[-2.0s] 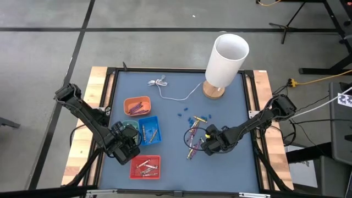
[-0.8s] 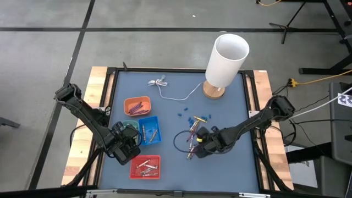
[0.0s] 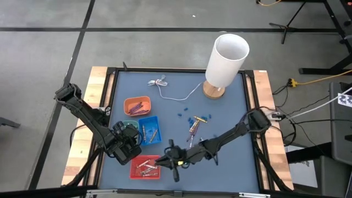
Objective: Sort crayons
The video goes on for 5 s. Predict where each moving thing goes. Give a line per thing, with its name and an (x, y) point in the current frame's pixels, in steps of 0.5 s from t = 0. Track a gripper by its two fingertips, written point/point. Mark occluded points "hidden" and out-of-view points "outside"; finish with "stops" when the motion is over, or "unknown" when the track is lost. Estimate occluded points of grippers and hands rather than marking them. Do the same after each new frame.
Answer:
pale pink crayon: (156, 163) (147, 166) (145, 166) stops
robot's left gripper: (135, 136)/(137, 138) (135, 136)/(137, 138) (135, 136)/(137, 138) (146, 139)/(147, 142) (172, 134)/(173, 137) (183, 131)/(184, 134) (193, 137)/(194, 140) (191, 135)/(192, 138) (190, 137)/(191, 140) stops
robot's right gripper: (155, 163)/(155, 162) (147, 162)/(147, 160) (147, 164)/(147, 160) (154, 162)/(154, 156) (187, 148)/(187, 142) (209, 132)/(210, 126) (212, 129)/(213, 124) (211, 133)/(211, 127) (211, 133)/(211, 127) (211, 133)/(211, 127) (211, 136)/(212, 131)

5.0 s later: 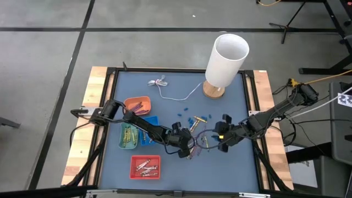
purple crayon: (193, 139) hidden hidden hidden hidden hidden hidden hidden (136, 107) stops
yellow-green crayon: (207, 144) (207, 144) (207, 144) (207, 144) hidden hidden hidden hidden (186, 134) (182, 135) (182, 135)
robot's left gripper: (189, 139)/(189, 139) (181, 131)/(182, 131) (150, 113)/(150, 113) (136, 107)/(136, 107) (136, 107)/(137, 109) (140, 107)/(142, 110) (146, 109)/(147, 112) (154, 115)/(155, 118) (176, 131)/(176, 135) (183, 134)/(183, 138) (185, 134)/(185, 137)
robot's right gripper: (211, 136)/(212, 131) (211, 137)/(213, 132) (207, 141)/(209, 136) (206, 144)/(209, 140) (205, 146)/(208, 142) (206, 144)/(207, 142) (206, 143)/(207, 143) (201, 141)/(201, 141) (188, 136)/(188, 135) (185, 136)/(185, 135) (185, 136)/(185, 135)

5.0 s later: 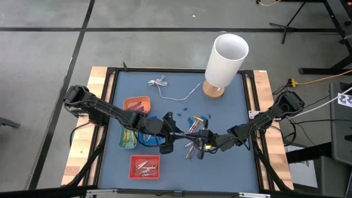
yellow-green crayon: (182, 135) (182, 135) hidden hidden hidden hidden hidden hidden hidden (128, 136) (128, 136)
robot's left gripper: (185, 134)/(185, 137) (185, 135)/(185, 135) (185, 135)/(185, 135) (161, 133)/(161, 133) (131, 131)/(131, 131) (133, 128)/(133, 128) (132, 126)/(134, 129) (133, 127)/(135, 129) (134, 126)/(136, 129) (136, 123)/(138, 125) (141, 121)/(143, 124)
robot's right gripper: (185, 136)/(185, 135) (185, 136)/(185, 135) (185, 138)/(185, 136) (186, 141)/(187, 135) (189, 146)/(189, 140) (195, 150)/(194, 145) (199, 153)/(197, 148) (200, 150)/(198, 146) (201, 151)/(199, 147) (200, 150)/(200, 149) (183, 143)/(182, 142)

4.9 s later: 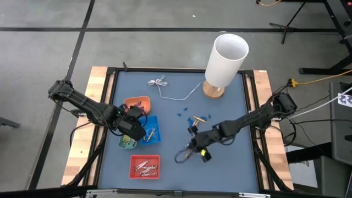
purple crayon: hidden (153, 107) (144, 105) (138, 106) (136, 108) stops
robot's left gripper: (140, 121)/(142, 123) (144, 122)/(145, 125) (144, 123)/(146, 126) (145, 124)/(147, 127) (147, 125)/(149, 128) (166, 132)/(167, 136) (181, 142)/(182, 146) (187, 144)/(188, 147) stops
robot's right gripper: (188, 149)/(188, 148) (161, 115)/(161, 115) (143, 106)/(143, 105) (139, 106)/(139, 102) (150, 108)/(149, 103) (175, 107)/(174, 102) (201, 119)/(200, 113) (213, 129)/(212, 123) (208, 134)/(208, 129) (208, 134)/(208, 129) (206, 136)/(205, 131)

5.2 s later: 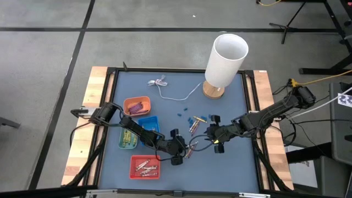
pale pink crayon: (192, 145) (193, 146) (193, 139) (178, 144) (166, 149) (155, 155) (144, 161) hidden hidden hidden hidden
magenta crayon: (192, 151) (196, 157) (202, 161) (202, 162) (202, 162) (201, 163) (201, 163) (199, 162) (198, 161) (188, 152) (171, 140)
robot's left gripper: (186, 146)/(187, 148) (187, 146)/(187, 146) (188, 141)/(188, 141) (175, 142)/(175, 142) (144, 168)/(144, 168) (136, 169)/(136, 169) (137, 165)/(138, 168) (142, 159)/(143, 163) (152, 147)/(154, 151) (164, 140)/(165, 144) (166, 141)/(167, 145)
robot's right gripper: (205, 139)/(204, 133) (205, 145)/(204, 140) (207, 161)/(205, 156) (206, 163)/(204, 157) (203, 163)/(202, 158) (203, 163)/(201, 157) (203, 163)/(201, 157) (203, 161)/(202, 156) (202, 159)/(202, 159) (190, 151)/(190, 149) (176, 141)/(176, 140)

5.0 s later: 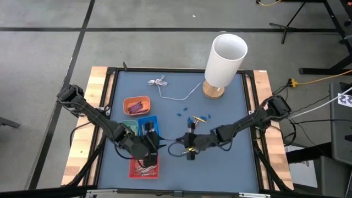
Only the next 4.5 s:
magenta crayon: (172, 140) (168, 142) (168, 143) (168, 143) (168, 143) (164, 141) hidden hidden hidden hidden
robot's left gripper: (166, 141)/(167, 145) (167, 139)/(168, 144) (167, 141)/(167, 146) (167, 143)/(167, 144) (167, 143)/(167, 144) (158, 135)/(158, 135) (139, 107)/(139, 107) (140, 104)/(140, 104) (139, 104)/(140, 107) (144, 105)/(147, 108)
robot's right gripper: (177, 141)/(177, 140) (171, 143)/(171, 142) (171, 143)/(171, 142) (171, 143)/(171, 142) (171, 144)/(171, 142) (175, 147)/(174, 141) (178, 146)/(177, 141) (179, 146)/(179, 141) (180, 146)/(180, 141) (189, 150)/(188, 145)

